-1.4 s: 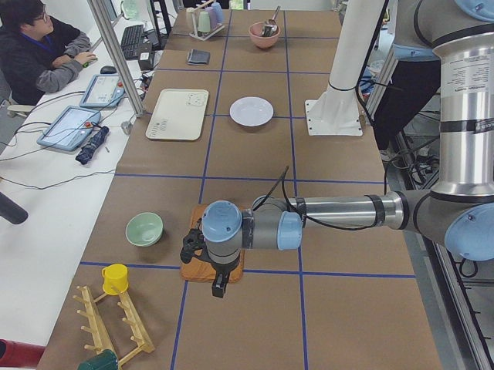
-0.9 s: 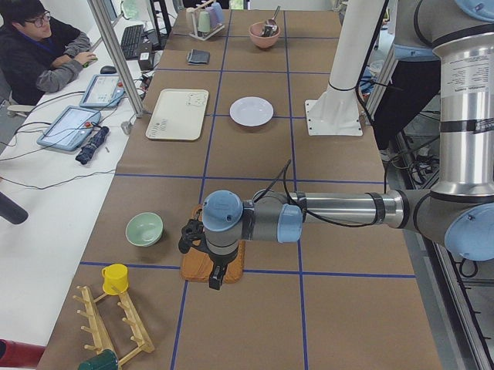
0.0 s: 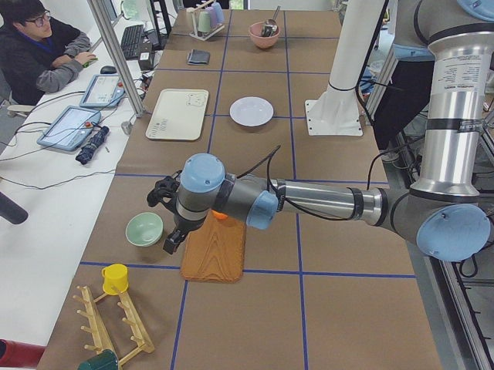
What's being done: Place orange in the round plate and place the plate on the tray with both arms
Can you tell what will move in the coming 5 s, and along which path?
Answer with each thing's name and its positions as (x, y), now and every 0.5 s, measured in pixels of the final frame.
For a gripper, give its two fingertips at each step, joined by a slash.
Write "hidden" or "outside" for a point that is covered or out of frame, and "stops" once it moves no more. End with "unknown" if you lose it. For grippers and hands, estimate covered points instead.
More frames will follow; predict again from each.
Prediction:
orange: (221, 210) (221, 210) (221, 210) (221, 210) (221, 210) (221, 210) (215, 178) (215, 136) (234, 115) (249, 104) (251, 106)
robot's left gripper: (171, 246)/(191, 224) (177, 220)/(192, 199) (201, 210)/(211, 191) (212, 215)/(221, 197) (217, 221)/(226, 203) (218, 217)/(225, 203) (211, 185)/(217, 172) (217, 139)/(220, 127) (240, 112)/(241, 101) (251, 110)/(251, 100) (251, 116)/(251, 106)
robot's right gripper: outside (231, 4)/outside (229, 14)/(231, 8) (230, 16)/(231, 9) (230, 16)/(231, 10) (230, 17)/(231, 10) (229, 17)/(230, 11) (228, 24)/(227, 19) (229, 35)/(226, 30) (229, 51)/(228, 45) (231, 54)/(229, 48)

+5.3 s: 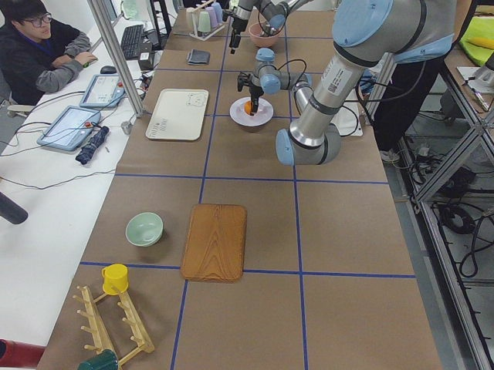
robot's left gripper: (251, 116)/(251, 107) (249, 112)/(250, 99) (221, 117)/(227, 104) (172, 150)/(185, 137) (157, 226)/(170, 205) (191, 275)/(197, 246) (208, 281)/(212, 251) stops
robot's right gripper: (231, 55)/(230, 49) (234, 58)/(233, 52) (238, 61)/(239, 57) (241, 68)/(246, 64) (242, 70)/(248, 67) (245, 70)/(252, 69) (256, 84)/(264, 84) (259, 97)/(267, 96) (260, 101)/(266, 100) (258, 102)/(264, 102) (257, 105)/(261, 105)

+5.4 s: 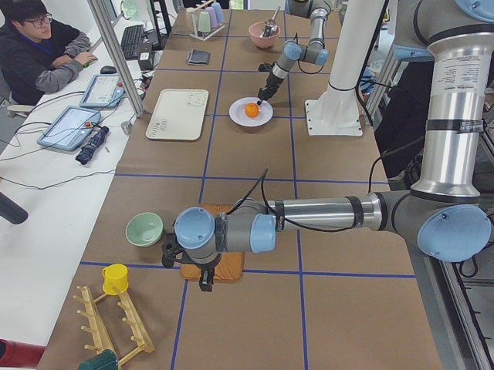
orange: (252, 110) (250, 109) (248, 108) (245, 107) (239, 114) (236, 110) (233, 105) (228, 101) (212, 92) (189, 100) (166, 107)
round white plate: (251, 112) (249, 111) (247, 110) (245, 109) (245, 107) (242, 103) (240, 99) (235, 95) (219, 87) (196, 95) (172, 103)
robot's right gripper: (257, 106)/(261, 105) (257, 106)/(260, 105) (255, 101)/(257, 101) (252, 95)/(253, 95) (250, 93)/(251, 93) (250, 91)/(251, 92) (250, 86)/(251, 87) (241, 79)/(242, 79) (219, 72)/(220, 73) (192, 82)/(193, 83) (182, 90)/(183, 91)

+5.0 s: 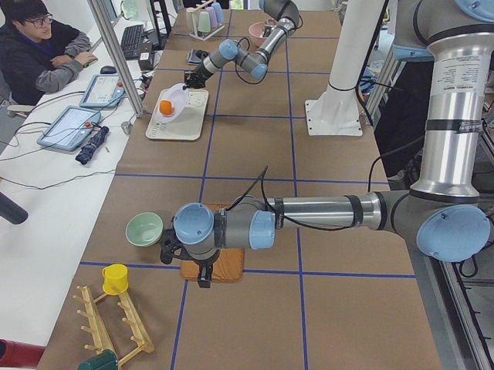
orange: (166, 107) (163, 112) (168, 112) (175, 111) (179, 110) stops
robot's left gripper: (208, 279)/(212, 250) (208, 278)/(212, 248) (207, 277)/(211, 248) (207, 276)/(212, 247) (205, 279)/(210, 249) (220, 280)/(225, 251) (228, 279)/(232, 250) (231, 282)/(235, 252) stops
robot's right gripper: (182, 90)/(183, 91) (179, 90)/(184, 92) (184, 81)/(197, 85) (196, 73)/(206, 69) (199, 46)/(204, 38) (215, 15)/(215, 7) (238, 4)/outside (245, 3)/outside (249, 4)/outside stops

